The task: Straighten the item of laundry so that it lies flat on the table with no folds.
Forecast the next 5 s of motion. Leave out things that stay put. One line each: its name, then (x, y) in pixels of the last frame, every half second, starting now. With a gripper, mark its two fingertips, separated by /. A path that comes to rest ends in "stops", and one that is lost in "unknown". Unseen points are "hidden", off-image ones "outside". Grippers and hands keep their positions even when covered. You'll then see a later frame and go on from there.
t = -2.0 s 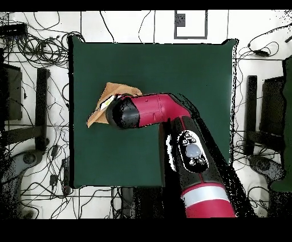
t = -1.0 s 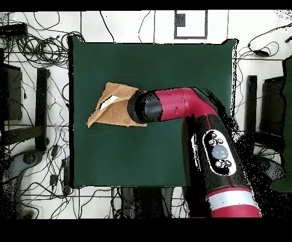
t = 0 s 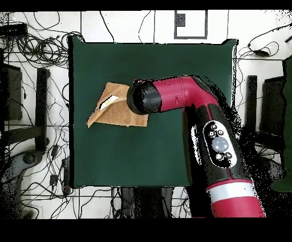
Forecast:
gripper: (146, 83)/(156, 85) (145, 87)/(154, 89) (145, 90)/(154, 92) (144, 92)/(153, 94) (142, 96)/(150, 98) (141, 99)/(149, 101) (142, 99)/(150, 101) (153, 98)/(163, 100) (161, 95)/(171, 97) (161, 95)/(171, 98) (160, 97)/(169, 100)

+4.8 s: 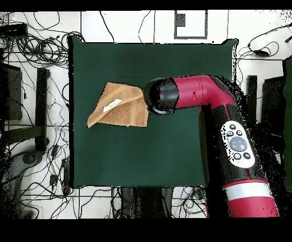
gripper: (161, 95)/(170, 98) (159, 98)/(168, 101) (157, 102)/(166, 104) (156, 102)/(166, 104) (153, 102)/(163, 104) (150, 101)/(159, 103) (148, 102)/(157, 104) (147, 103)/(156, 105) (144, 103)/(153, 105) (141, 105)/(150, 106) (140, 107)/(149, 108)

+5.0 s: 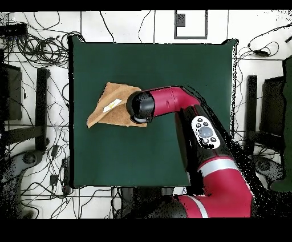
gripper: (140, 106)/(149, 108) (141, 107)/(149, 108) (141, 107)/(149, 108) (141, 107)/(149, 108) (141, 107)/(150, 108) (141, 107)/(150, 108) (142, 107)/(151, 108) (142, 107)/(151, 108) (142, 106)/(151, 108) (145, 105)/(153, 107) (147, 103)/(156, 105)

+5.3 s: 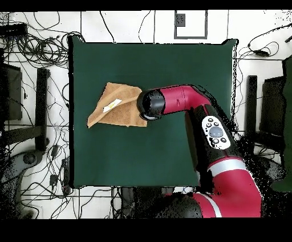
gripper: (149, 103)/(158, 105) (150, 104)/(158, 105) (146, 105)/(155, 107) (143, 106)/(151, 107) (141, 106)/(150, 108) (141, 106)/(150, 107) (141, 106)/(150, 107) (145, 106)/(145, 106) stops

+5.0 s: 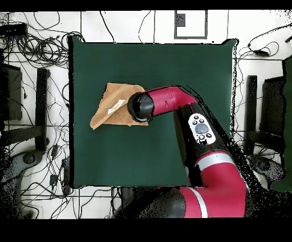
tan towel with white label: (123, 106) (125, 105) (129, 104) (129, 104) (128, 104) (131, 107) (139, 117) (149, 131) (149, 133) (143, 131) (143, 131)
gripper: (146, 104)/(146, 104) (148, 104)/(148, 104) (150, 104)/(150, 104) (146, 103)/(146, 103) (144, 108)/(144, 108) (147, 113)/(147, 113) (160, 130)/(160, 130) (163, 143)/(163, 143) (145, 143)/(145, 143) (138, 144)/(138, 144) (142, 147)/(142, 147)

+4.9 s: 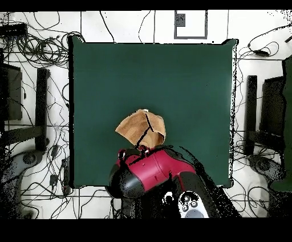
tan towel with white label: (142, 131) (145, 132) (145, 132) (145, 131) (141, 136) (144, 140) (149, 139) (150, 138) (153, 134) (153, 129) (152, 124)
gripper: (140, 146)/(140, 146) (143, 148)/(143, 148) (153, 147)/(153, 147) (150, 146)/(150, 146) (149, 152)/(149, 152) (147, 151)/(147, 151) (149, 149)/(149, 149) (149, 149)/(149, 149) (152, 145)/(152, 145) (153, 137)/(155, 137) (147, 123)/(157, 124)

